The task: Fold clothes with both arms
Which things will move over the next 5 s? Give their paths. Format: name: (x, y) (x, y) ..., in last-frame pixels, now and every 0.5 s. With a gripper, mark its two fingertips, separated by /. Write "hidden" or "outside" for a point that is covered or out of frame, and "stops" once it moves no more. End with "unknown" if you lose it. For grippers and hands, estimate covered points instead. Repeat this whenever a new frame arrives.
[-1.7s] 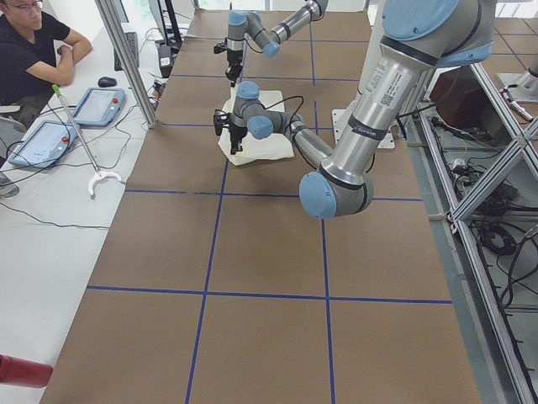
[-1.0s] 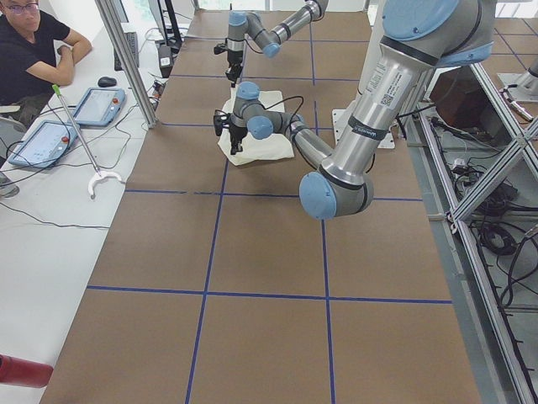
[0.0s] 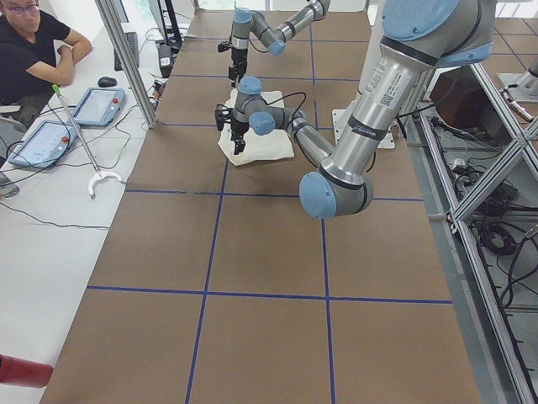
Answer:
cream cloth garment: (256, 128) (256, 128) (256, 128) (256, 128) (256, 128) (260, 125) (277, 114) (291, 105) stops
robot's left gripper: (236, 153)/(233, 141) (237, 149)/(234, 132) (238, 147)/(234, 131) (238, 147)/(235, 131) (238, 147)/(235, 131) (238, 148)/(235, 132) (238, 147)/(235, 131) (239, 147)/(235, 130) (251, 141)/(247, 124) (284, 140)/(276, 126) (303, 139)/(297, 133)
robot's right gripper: (235, 86)/(241, 83) (257, 85)/(265, 80) (269, 94)/(276, 88) (274, 96)/(278, 92) (277, 95)/(278, 94) (281, 94)/(281, 94) (308, 81)/(308, 80) (331, 79)/(331, 79) (321, 79)/(323, 74) (298, 71)/(303, 66) (293, 70)/(299, 66)

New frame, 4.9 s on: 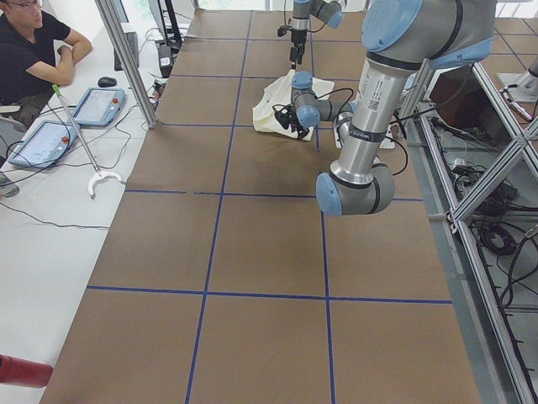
cream cloth garment: (291, 105) (291, 105) (291, 105) (291, 105) (291, 105) (290, 106) (287, 108) (284, 109) (278, 115) (270, 120) (262, 122)
robot's left gripper: (301, 140)/(294, 132) (308, 139)/(304, 134) (310, 140)/(305, 134) (311, 140)/(306, 134) (312, 140)/(307, 135) (309, 138)/(309, 137) (307, 135)/(307, 135) (294, 134)/(294, 134) (262, 141)/(262, 141) (229, 140)/(229, 140) (208, 134)/(208, 134)
robot's right gripper: (294, 70)/(299, 65) (292, 72)/(298, 67) (291, 72)/(297, 67) (291, 72)/(297, 67) (291, 72)/(296, 67) (290, 72)/(296, 67) (289, 71)/(295, 66) (289, 71)/(295, 66) (286, 69)/(292, 65) stops

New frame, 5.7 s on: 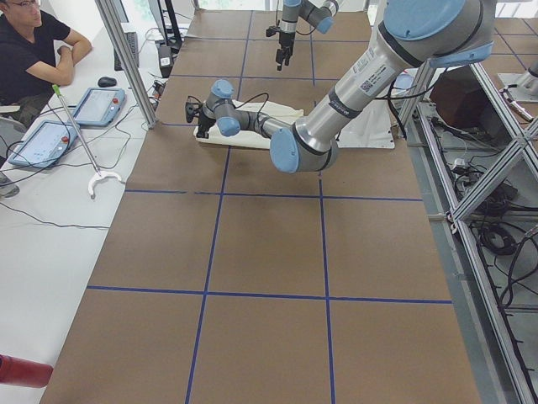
robot's left gripper: (199, 137)/(199, 137) (196, 142)/(196, 139) (206, 148)/(205, 133) (221, 142)/(221, 125) (230, 138)/(230, 120) (231, 138)/(230, 120) (231, 138)/(231, 120) (232, 138)/(232, 120) (232, 138)/(232, 121) (234, 139)/(234, 121) (237, 139)/(237, 121)
robot's right gripper: (279, 71)/(286, 66) (278, 73)/(285, 68) (276, 80)/(283, 74) (281, 100)/(285, 90) (291, 113)/(292, 101) (292, 119)/(292, 106) (293, 118)/(293, 104) (294, 119)/(294, 104) (294, 117)/(295, 103) (292, 115)/(292, 100) (289, 109)/(290, 95)

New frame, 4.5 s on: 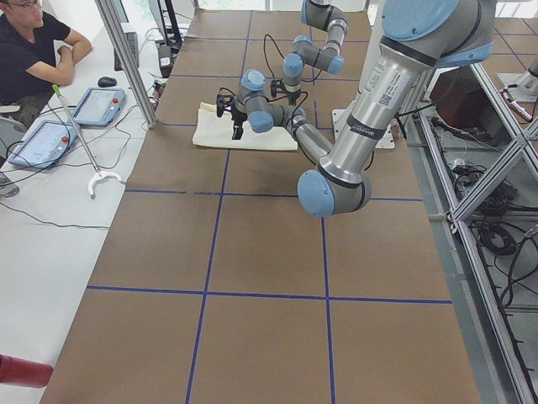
robot's left gripper: (234, 139)/(234, 121) (237, 139)/(237, 121) (238, 138)/(238, 121) (243, 139)/(241, 121) (272, 142)/(265, 125) (299, 147)/(290, 132) (301, 152)/(291, 138) (299, 153)/(290, 140) stops
robot's right gripper: (292, 115)/(292, 100) (289, 110)/(290, 95) (289, 101)/(289, 86) (282, 95)/(282, 82) (283, 88)/(283, 78) stops

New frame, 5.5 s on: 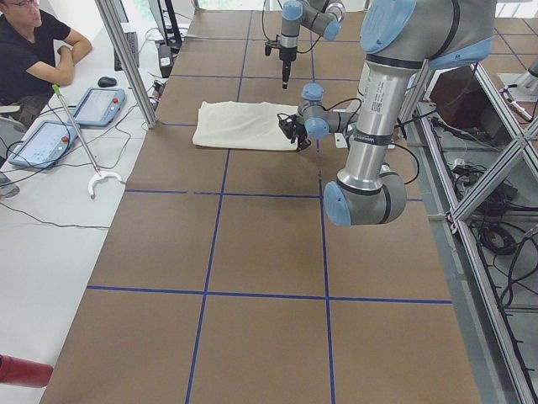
robot's left gripper: (298, 151)/(292, 143) (295, 147)/(295, 146) (295, 144)/(295, 143) (296, 140)/(296, 140) stops
robot's right gripper: (285, 89)/(286, 80) (284, 88)/(285, 79) (285, 89)/(287, 80) (294, 99)/(300, 90) (294, 106)/(300, 97) (291, 109)/(296, 99) (288, 113)/(293, 103) (288, 114)/(293, 103) (288, 114)/(292, 104) (289, 114)/(291, 108) (289, 112)/(289, 111)

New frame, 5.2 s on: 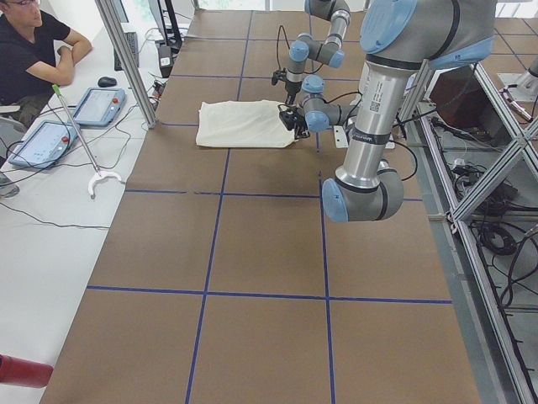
cream cloth garment: (246, 125) (256, 124) (267, 124) (268, 125) (266, 127) (262, 129) (256, 130) (250, 131) (246, 132) stops
robot's left gripper: (296, 139)/(296, 138) (298, 135)/(298, 134) (319, 125)/(319, 125) (330, 119)/(330, 118) (312, 119)/(312, 118) (285, 120)/(285, 120) (266, 123)/(266, 123) (252, 125)/(251, 124) (241, 131)/(241, 131) (239, 133)/(238, 133) (236, 136)/(234, 132)
robot's right gripper: (289, 111)/(289, 111) (289, 110)/(289, 110) (301, 99)/(301, 99) (309, 101)/(309, 101) (294, 99)/(295, 99) (271, 101)/(271, 101) (250, 103)/(251, 103) (240, 106)/(241, 106) (235, 110)/(236, 109) (233, 111)/(233, 111) (227, 111)/(233, 106)

